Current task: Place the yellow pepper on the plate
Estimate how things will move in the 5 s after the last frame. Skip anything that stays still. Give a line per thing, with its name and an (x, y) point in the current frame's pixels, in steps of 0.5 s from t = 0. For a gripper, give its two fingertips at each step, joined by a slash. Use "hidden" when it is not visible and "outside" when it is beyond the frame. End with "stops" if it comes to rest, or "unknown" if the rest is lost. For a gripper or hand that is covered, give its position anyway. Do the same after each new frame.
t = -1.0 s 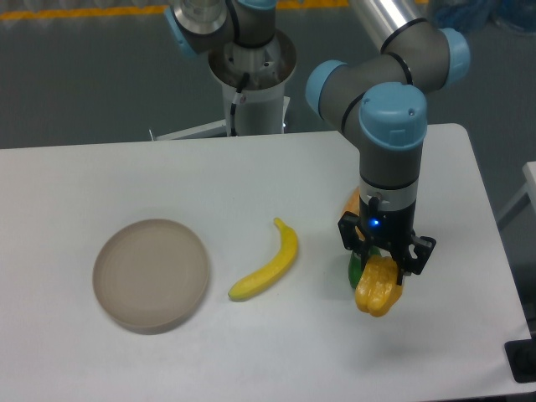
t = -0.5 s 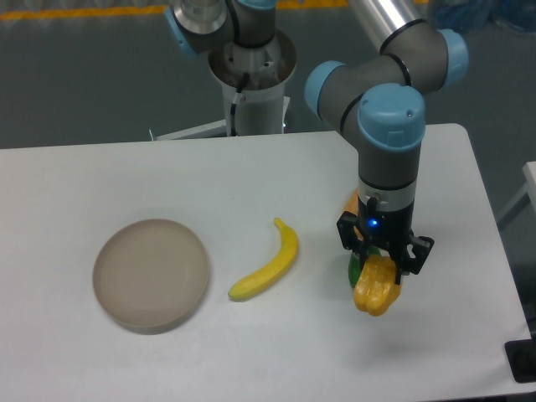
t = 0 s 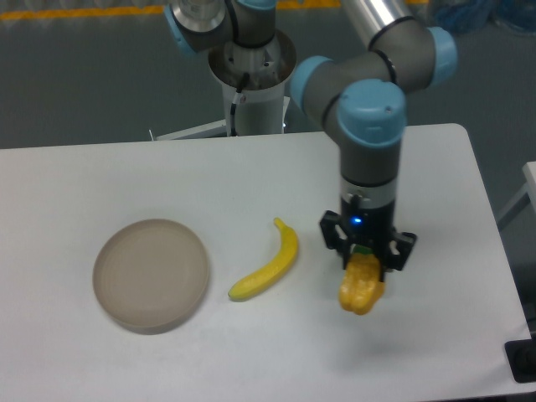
yellow pepper: (362, 283) (250, 265) (173, 257) (161, 267) (162, 271) stops
gripper: (383, 276)/(361, 269) (270, 257)/(247, 255) (179, 245)/(159, 241) (173, 259)/(154, 255) (174, 262)/(155, 257) (186, 262)/(146, 253) (189, 257)/(144, 248) (292, 238)/(245, 230) (367, 230)/(319, 217) (372, 236)/(323, 223) (374, 238)/(325, 225)

